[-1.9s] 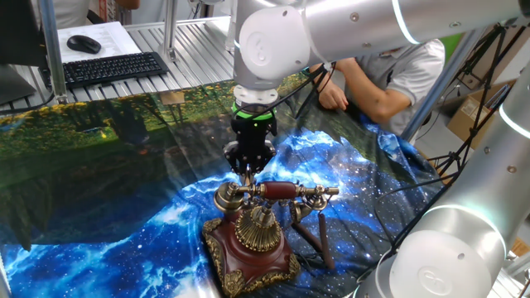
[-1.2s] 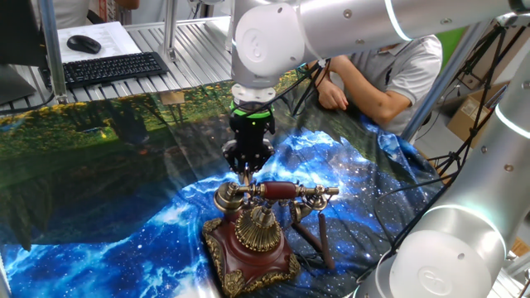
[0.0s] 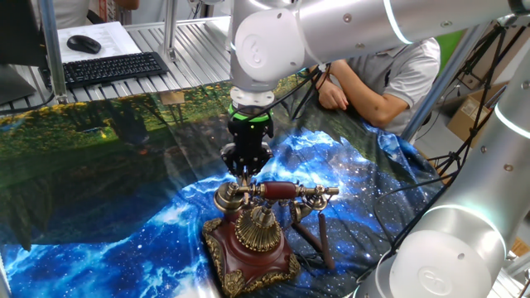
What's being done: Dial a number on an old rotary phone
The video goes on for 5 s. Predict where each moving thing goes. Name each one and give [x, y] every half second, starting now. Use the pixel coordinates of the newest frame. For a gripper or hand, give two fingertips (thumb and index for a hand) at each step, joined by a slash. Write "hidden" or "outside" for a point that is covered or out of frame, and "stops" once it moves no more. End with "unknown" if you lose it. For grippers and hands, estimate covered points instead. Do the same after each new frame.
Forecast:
thin wooden stick: [245, 184] [245, 185] [243, 186] [242, 186] [242, 186] [241, 185] [239, 186] [238, 186] [236, 186] stops
hand on the right: outside outside outside outside outside outside outside [306, 166]/[313, 178] [295, 185]/[301, 205] [281, 209]/[287, 239] [275, 219]/[281, 252]
gripper: [241, 185]/[244, 185] [241, 187]/[243, 187] [240, 189]/[242, 189] [239, 189]/[242, 189] [239, 188]/[241, 188] [238, 188]/[240, 188] [236, 188]/[239, 188] [235, 188]/[237, 188] [232, 188]/[235, 188] stops

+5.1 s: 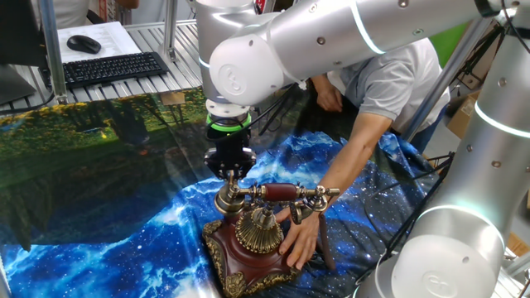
thin wooden stick: [232, 186] [229, 187] [228, 188] [225, 188] [223, 189] [223, 185] [224, 178] [229, 173] [232, 177] stops
hand on the right: [275, 219]/[281, 252] [275, 219]/[281, 252] [275, 219]/[280, 252] [275, 219]/[279, 252] [274, 219]/[278, 252] [274, 219]/[279, 252] [274, 219]/[279, 252] [275, 218]/[281, 248] [282, 222]/[283, 240] [280, 225]/[285, 243] [280, 231]/[288, 249]
gripper: [230, 187]/[232, 187] [227, 188]/[230, 188] [226, 188]/[229, 188] [225, 188]/[228, 187] [223, 187]/[226, 187] [220, 186]/[223, 186] [221, 177]/[223, 177] [226, 174]/[228, 174] [228, 177]/[231, 177] stops

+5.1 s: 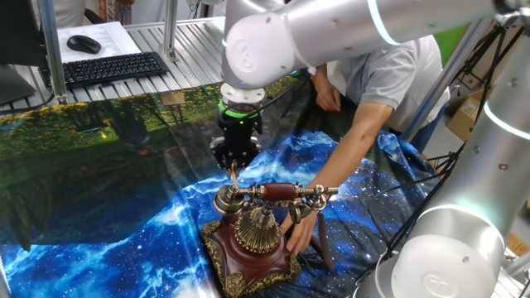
thin wooden stick: [234, 179] [235, 179] [236, 179] [236, 179] [236, 179] [235, 179] [235, 179] [237, 177] [241, 178] [245, 181] [247, 182]
hand on the left: [340, 104]/[338, 110] [338, 102]/[335, 108] [319, 101]/[314, 108] [263, 108]/[255, 113] [262, 108]/[254, 113] [261, 109]/[253, 114] [271, 128]/[260, 132] [303, 121]/[293, 126] [330, 108]/[325, 115] [344, 109]/[340, 117] [344, 109]/[340, 117]
gripper: [229, 177]/[232, 177] [232, 178]/[235, 178] [231, 177]/[234, 177] [231, 177]/[233, 177] [231, 177]/[233, 177] [231, 177]/[234, 176] [231, 176]/[234, 176] [232, 177]/[235, 176] [239, 178]/[241, 177] [242, 183]/[244, 183] [242, 184]/[245, 184]

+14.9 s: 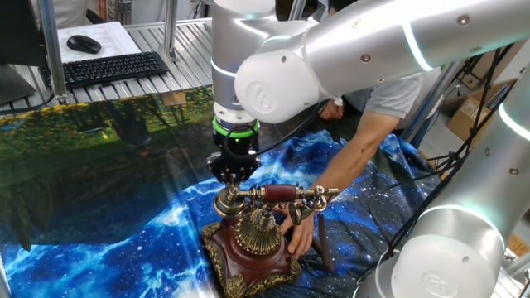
thin wooden stick: [234, 189] [232, 189] [230, 189] [229, 190] [228, 190] [226, 190] [224, 190] stops
gripper: [229, 190]/[232, 190] [227, 190]/[230, 190] [226, 190]/[229, 190] [225, 190]/[227, 190] [223, 190]/[226, 189] [222, 189]/[225, 189] stops

